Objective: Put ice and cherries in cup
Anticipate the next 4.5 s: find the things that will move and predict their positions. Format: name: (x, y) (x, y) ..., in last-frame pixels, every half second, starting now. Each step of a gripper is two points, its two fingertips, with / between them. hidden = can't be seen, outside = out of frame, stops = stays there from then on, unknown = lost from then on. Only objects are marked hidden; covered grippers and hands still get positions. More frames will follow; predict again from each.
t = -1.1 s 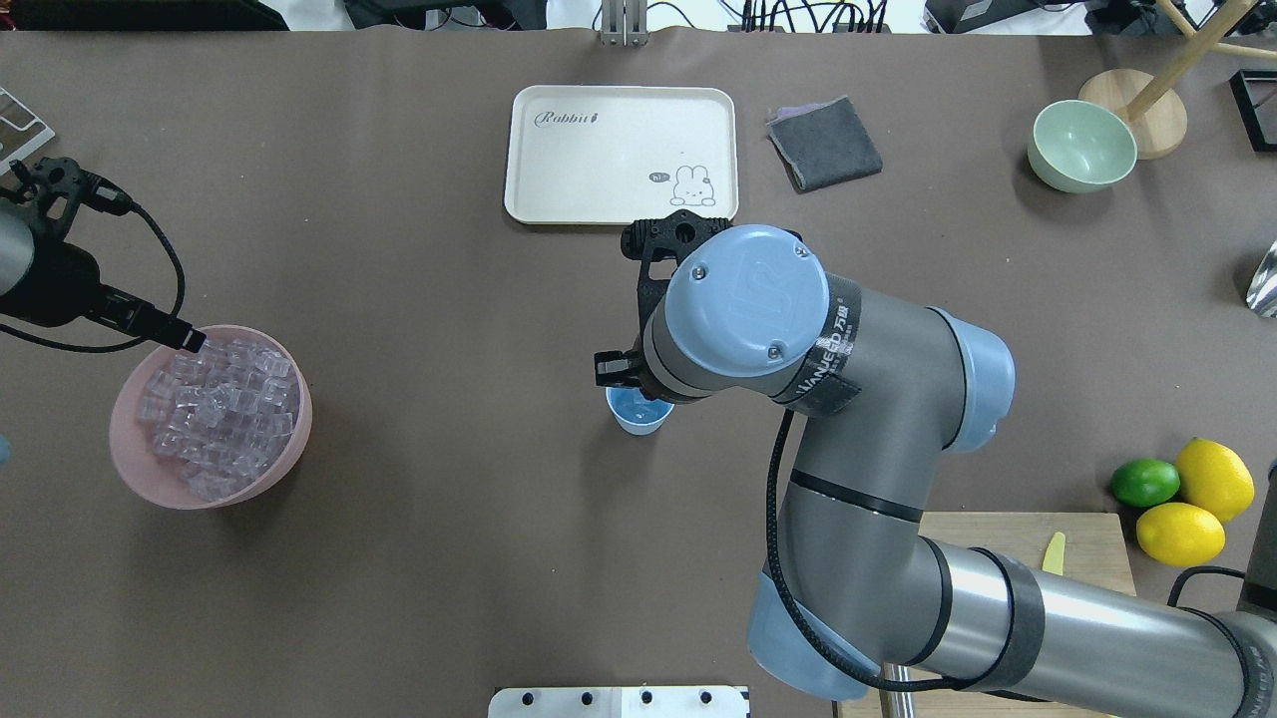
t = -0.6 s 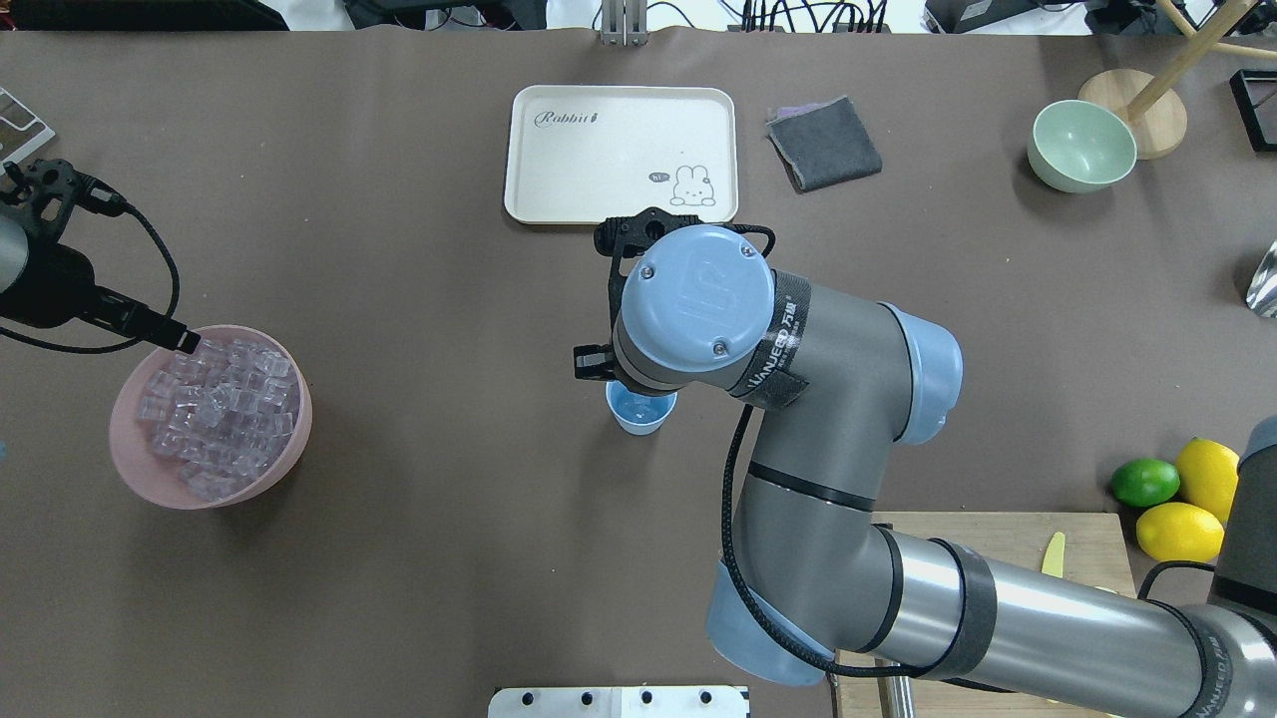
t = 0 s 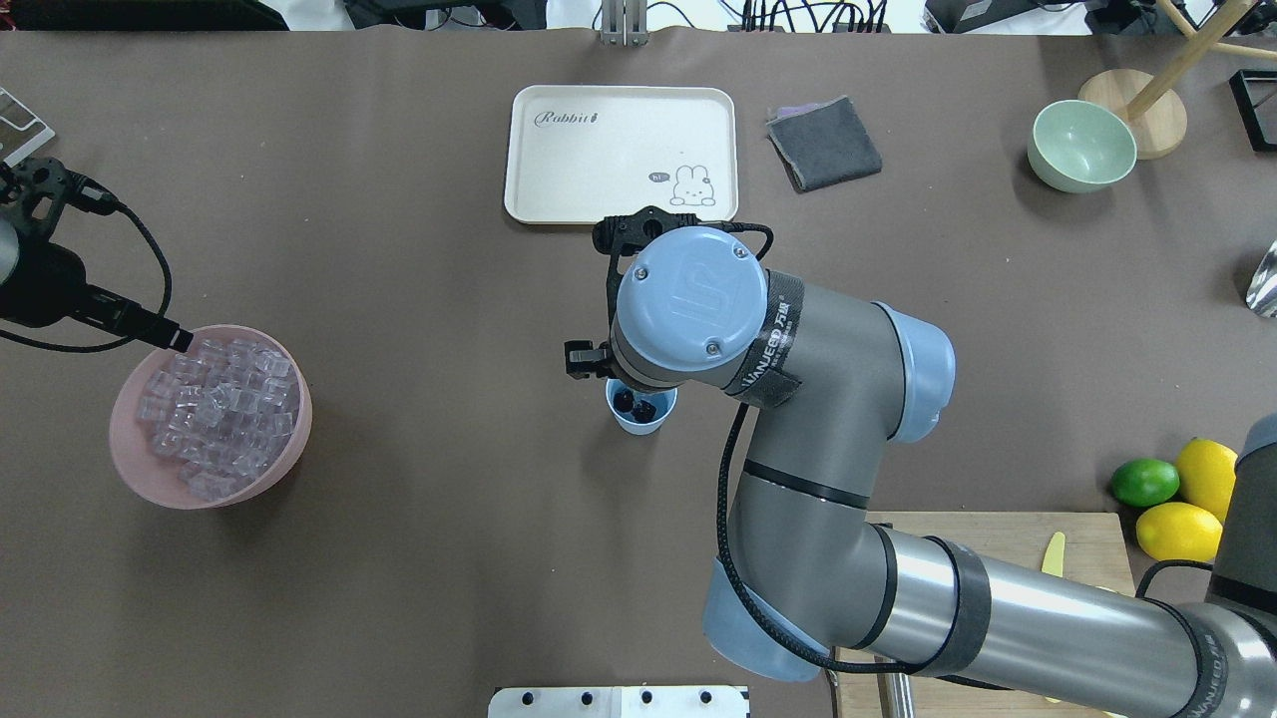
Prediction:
robot's left gripper: (125, 318)/(186, 343) (60, 294)/(120, 318) outside outside outside outside outside outside stops
robot's right gripper: (617, 369)/(676, 363) (713, 332)/(801, 323) (951, 286)/(1035, 263) (1262, 266)/outside outside outside outside outside stops

